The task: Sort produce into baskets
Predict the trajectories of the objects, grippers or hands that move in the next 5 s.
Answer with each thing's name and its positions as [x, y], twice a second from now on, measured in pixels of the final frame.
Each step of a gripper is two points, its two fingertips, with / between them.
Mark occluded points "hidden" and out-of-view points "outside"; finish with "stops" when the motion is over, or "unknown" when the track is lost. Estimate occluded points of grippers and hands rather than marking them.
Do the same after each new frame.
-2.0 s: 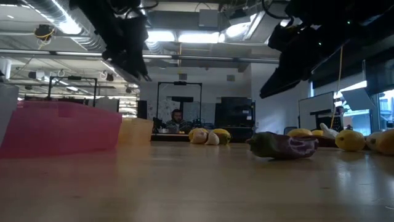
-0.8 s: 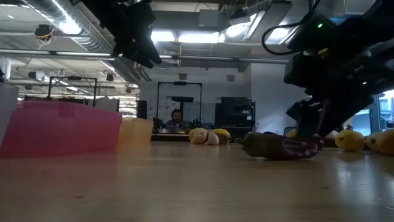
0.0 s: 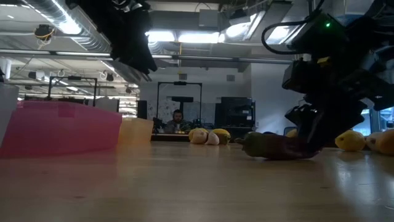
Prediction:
green and dark red pepper: [281, 146] [268, 122] [254, 62] [247, 12] [242, 9] [237, 8] [215, 12] [160, 30] [75, 75] [51, 91] [28, 105]
robot's left gripper: [149, 73]/[155, 70] [160, 61]/[165, 56] [177, 32]/[181, 23] [212, 13]/outside [227, 5]/outside [229, 0]/outside [223, 1]/outside [158, 21]/[158, 14] [75, 75]/[78, 72] [52, 95]/[56, 94] [18, 109]/[22, 109]
robot's right gripper: [308, 150]/[297, 152] [291, 125]/[287, 126] [260, 64]/[258, 65] [247, 19]/[247, 22] [241, 16]/[240, 20] [239, 18]/[238, 22] [242, 10]/[239, 20] [248, 33]/[242, 44] [249, 51]/[244, 59] stops

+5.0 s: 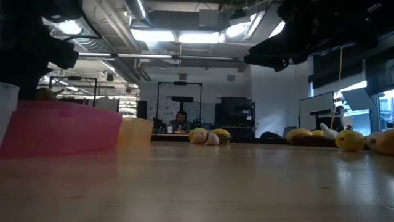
red pepper: [214, 138] [214, 138] [214, 138] [214, 138] [214, 138] [214, 138] [214, 138] [214, 138] [214, 138] [211, 124] [206, 101]
robot's left gripper: [18, 109]/[22, 109] [11, 109]/[16, 109] [9, 114]/[13, 115] [16, 106]/[20, 103] [98, 73]/[99, 63] [148, 50]/[149, 42] [154, 53]/[156, 45] [156, 67]/[160, 61] [158, 70]/[163, 64] stops
robot's right gripper: [250, 54]/[244, 62] [250, 57]/[245, 64] [250, 57]/[245, 64] [249, 57]/[245, 64] [241, 71]/[244, 74] [237, 98]/[242, 101] [231, 128]/[237, 128] [230, 138]/[236, 137] [229, 138]/[232, 137] [230, 136]/[230, 135] [232, 109]/[232, 109]

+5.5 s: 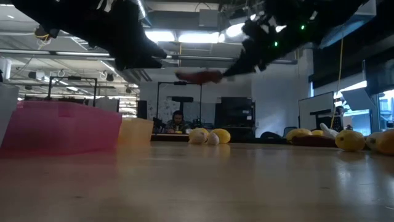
red pepper: [201, 77] [188, 25] [185, 13] [185, 12] [176, 13] [166, 14] [112, 47] [78, 72] [49, 93] [48, 102] [48, 104]
robot's left gripper: [162, 64]/[166, 55] [171, 34]/[174, 17] [173, 13]/outside [173, 5]/outside [173, 6]/[173, 0] [155, 7]/[154, 2] [111, 38]/[109, 33] [67, 72]/[66, 70] [51, 95]/[48, 96] [48, 100]/[44, 102] [48, 100]/[44, 103]
robot's right gripper: [224, 72]/[224, 72] [214, 30]/[214, 30] [213, 22]/[213, 22] [213, 22]/[213, 22] [212, 20]/[213, 23] [238, 21]/[236, 30] [245, 45]/[242, 53] [245, 45]/[242, 52] [245, 46]/[242, 53] [248, 54]/[245, 60] [248, 54]/[245, 61]

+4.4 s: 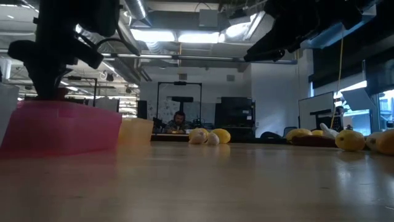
yellow lemon: [220, 136] [220, 136] [220, 136] [220, 136] [220, 136] [220, 136] [220, 136] [219, 136] [218, 133] [216, 117] [213, 93]
robot's left gripper: [48, 100]/[44, 102] [47, 100]/[44, 102] [50, 96]/[44, 99] [105, 66]/[102, 60] [136, 62]/[134, 55] [144, 58]/[144, 51] [145, 57]/[145, 50] [145, 57]/[145, 50] [145, 57]/[145, 50] [146, 57]/[145, 50] [154, 35]/[153, 26]
robot's right gripper: [248, 54]/[245, 60] [248, 54]/[245, 61] [248, 55]/[245, 61] [247, 59]/[246, 64] [244, 64]/[249, 67] [241, 92]/[247, 91] [226, 113]/[231, 111] [218, 133]/[223, 132] [219, 136]/[221, 135] [214, 115]/[216, 114] [215, 86]/[216, 87]

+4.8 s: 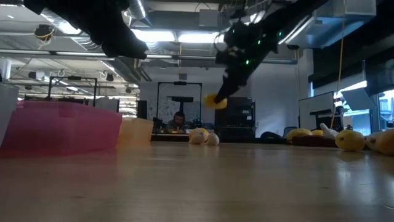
yellow lemon: [215, 101] [210, 81] [205, 60] [199, 40] [196, 40] [194, 40] [188, 43] [160, 63] [136, 91] [130, 115] [128, 130]
robot's left gripper: [146, 57]/[145, 50] [157, 35]/[157, 24] [172, 48]/[173, 38] [186, 43]/[189, 32] [191, 37]/[195, 26] [191, 39]/[193, 32] [188, 39]/[191, 32] [152, 55]/[157, 53] [132, 89]/[140, 89] [127, 116]/[135, 116] [124, 121]/[134, 123]
robot's right gripper: [217, 99]/[218, 99] [218, 69]/[218, 70] [206, 46]/[205, 50] [202, 40]/[201, 44] [199, 36]/[198, 40] [197, 40]/[196, 44] [211, 29]/[208, 39] [267, 56]/[258, 67] [279, 94]/[268, 99] [278, 97]/[268, 102] [277, 97]/[267, 102]

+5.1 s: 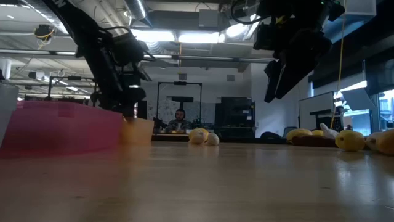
garlic clove: [212, 139] [212, 139] [212, 139] [212, 139] [212, 139] [213, 139] [213, 133] [209, 103] [200, 80] [196, 72] [194, 67]
robot's left gripper: [123, 122]/[133, 124] [130, 100]/[139, 100] [143, 85]/[150, 80] [148, 78]/[155, 73] [148, 79]/[155, 73] [148, 79]/[155, 73] [148, 79]/[155, 73] [166, 65]/[170, 59] [181, 71]/[185, 71] [183, 62]/[188, 71] [185, 67]/[188, 71]
robot's right gripper: [277, 97]/[267, 102] [267, 97]/[261, 99] [240, 88]/[243, 84] [219, 116]/[226, 112] [209, 134]/[218, 131] [210, 136]/[215, 135] [213, 134]/[214, 134] [206, 91]/[207, 92] [201, 75]/[201, 76] [197, 67]/[198, 69] [194, 61]/[195, 63]

